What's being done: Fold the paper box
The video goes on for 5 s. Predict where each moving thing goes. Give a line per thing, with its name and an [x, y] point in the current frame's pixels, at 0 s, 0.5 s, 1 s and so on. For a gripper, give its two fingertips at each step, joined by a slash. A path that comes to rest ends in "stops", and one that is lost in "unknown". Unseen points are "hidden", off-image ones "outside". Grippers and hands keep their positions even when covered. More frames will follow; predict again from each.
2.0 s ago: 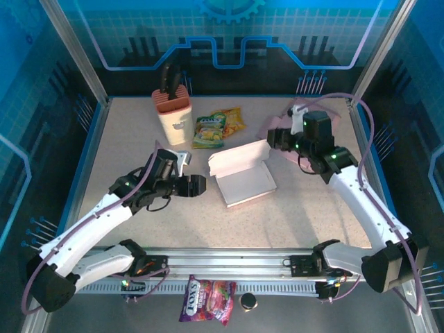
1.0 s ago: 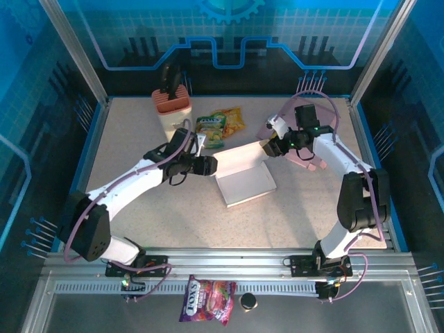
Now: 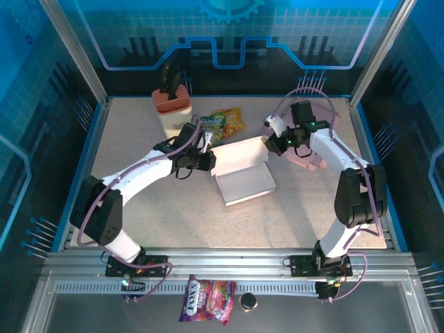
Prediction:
white paper box: [242, 171] [239, 166] [236, 159] [233, 157] [233, 161] [232, 162] [234, 166] [237, 170] [238, 171] [237, 175] [236, 183]
robot's left gripper: [211, 162]/[213, 163] [210, 158]/[210, 158] [207, 141]/[207, 141] [208, 144]/[209, 143] [208, 147]/[208, 147] [209, 150]/[209, 150] [210, 159]/[211, 159] [214, 164]/[214, 164] [212, 166]/[213, 166] [212, 167]/[213, 167] [213, 171]/[214, 171]
robot's right gripper: [265, 145]/[266, 144] [263, 142]/[263, 142] [258, 131]/[259, 131] [258, 143]/[258, 143] [257, 146]/[257, 146] [258, 152]/[258, 152] [256, 162]/[262, 163] [253, 174]/[271, 178] [266, 154]/[279, 164] [265, 145]/[275, 156] [257, 171]/[266, 179]

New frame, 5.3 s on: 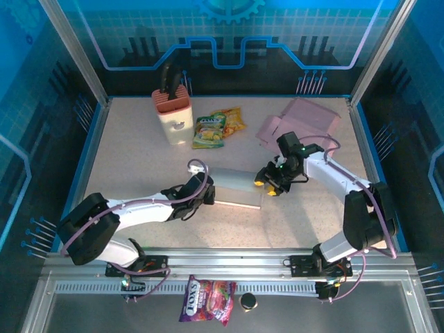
robot's left gripper: [207, 188]/[211, 188] [198, 198]/[211, 197] [180, 171]/[197, 165] [201, 170]/[217, 167] [207, 179]/[216, 177] [210, 183]/[217, 181] [210, 186]/[217, 184] [211, 186]/[217, 185] [213, 186]/[216, 185] [212, 190]/[213, 190] [212, 190]/[212, 190]
robot's right gripper: [257, 185]/[265, 191] [255, 191]/[265, 198] [255, 183]/[270, 193] [258, 186]/[271, 198] [257, 188]/[268, 198] [258, 191]/[267, 200] [259, 194]/[265, 199] [261, 195]/[265, 198] [262, 195]/[265, 197] [260, 185]/[272, 193] [259, 185]/[271, 192]

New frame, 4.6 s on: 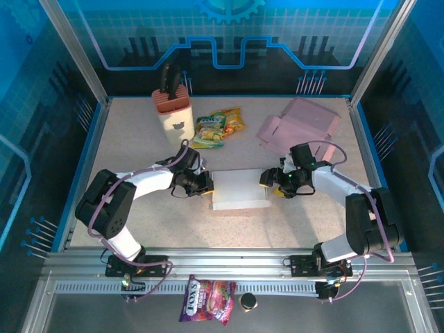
white paper box: [240, 189] [239, 187] [237, 185] [235, 184] [234, 182] [232, 185] [235, 191] [236, 195] [233, 198] [231, 200] [231, 201]
robot's left gripper: [212, 190]/[213, 190] [211, 190]/[211, 190] [209, 190]/[210, 190] [208, 190]/[209, 190] [203, 180]/[212, 180] [214, 185]/[222, 205] [215, 188]/[220, 206] [220, 190]/[223, 201] [216, 197]/[218, 205] stops
robot's right gripper: [261, 184]/[273, 192] [258, 184]/[269, 192] [253, 176]/[260, 183] [248, 174]/[252, 179] [249, 174]/[252, 178] [253, 177]/[255, 183] [257, 189]/[258, 196] [259, 186]/[261, 199] [283, 160]/[291, 169] [264, 186]/[276, 183] [260, 185]/[268, 181]

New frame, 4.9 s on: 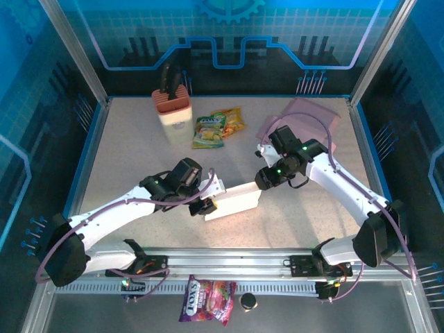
robot's left gripper: [213, 198]/[216, 206] [214, 198]/[216, 206] [214, 197]/[217, 205] [212, 195]/[215, 203] [212, 195]/[215, 203] [209, 189]/[216, 199] [203, 183]/[214, 196] [192, 174]/[201, 178] [189, 186]/[200, 191] [199, 184]/[208, 197] [203, 191]/[208, 199]
robot's right gripper: [260, 184]/[269, 179] [260, 184]/[265, 182] [261, 182]/[262, 182] [260, 182]/[260, 182] [259, 181]/[259, 181] [257, 181]/[257, 181] stops

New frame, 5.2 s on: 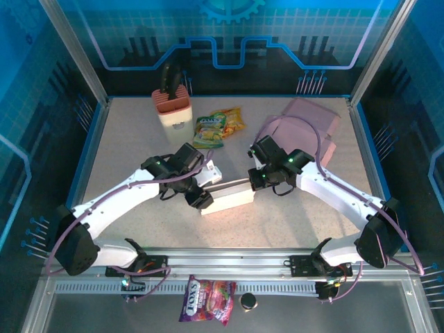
robot's left gripper: [202, 189]/[210, 202] [205, 195]/[210, 205] [207, 197]/[210, 202] [208, 196]/[211, 202] [208, 196]/[211, 201] [206, 190]/[212, 197] [197, 180]/[209, 189] [190, 183]/[200, 187] [192, 182]/[198, 184] [196, 182]/[196, 182] [198, 184]/[198, 184]

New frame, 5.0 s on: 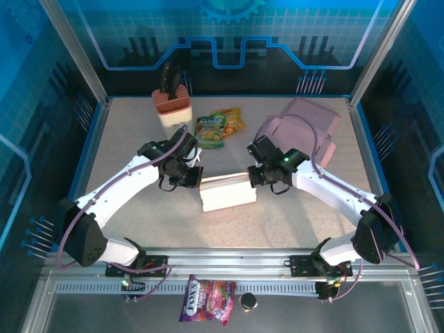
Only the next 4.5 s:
white paper box: [227, 191] [227, 192] [228, 193] [229, 193] [230, 195] [234, 200] [234, 198] [230, 184] stops
robot's left gripper: [198, 184]/[198, 184] [199, 185]/[199, 185] [200, 186]/[200, 186] [201, 187]/[201, 187] [201, 187]/[201, 187] [204, 195]/[205, 195] [205, 191]/[205, 191] [203, 172]/[203, 172] [202, 176]/[202, 176] [203, 177]/[203, 177]

